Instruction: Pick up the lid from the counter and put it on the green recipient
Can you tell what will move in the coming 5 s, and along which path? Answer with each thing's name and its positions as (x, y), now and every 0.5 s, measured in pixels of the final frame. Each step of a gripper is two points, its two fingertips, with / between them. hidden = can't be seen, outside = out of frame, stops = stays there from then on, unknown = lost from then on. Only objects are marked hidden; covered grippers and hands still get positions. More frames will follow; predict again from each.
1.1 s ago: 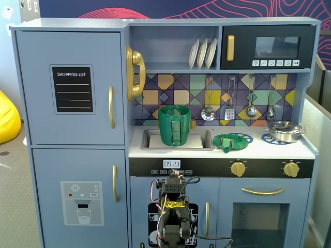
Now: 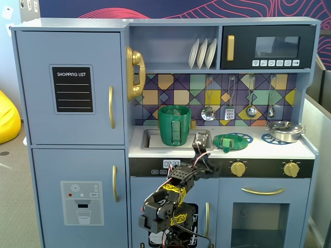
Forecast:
green round lid: (231, 142) (231, 142) (231, 142) (228, 127) (219, 111) (186, 96) (177, 98) (176, 103) (175, 108) stops
black robot gripper: (209, 162)/(221, 163) (218, 147)/(232, 147) (224, 143)/(236, 144) (222, 128)/(232, 129) (212, 112)/(222, 113) (182, 98)/(191, 98) (173, 99)/(183, 99) (173, 104)/(182, 104) (172, 108)/(181, 108) (171, 109)/(181, 109) (169, 108)/(184, 109)

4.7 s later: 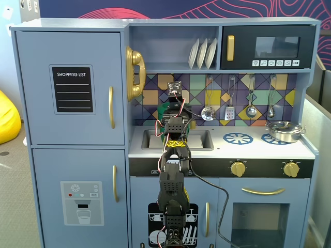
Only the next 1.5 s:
black robot gripper: (171, 110)/(182, 110) (168, 107)/(186, 108) (170, 135)/(182, 136) (172, 163)/(179, 163)

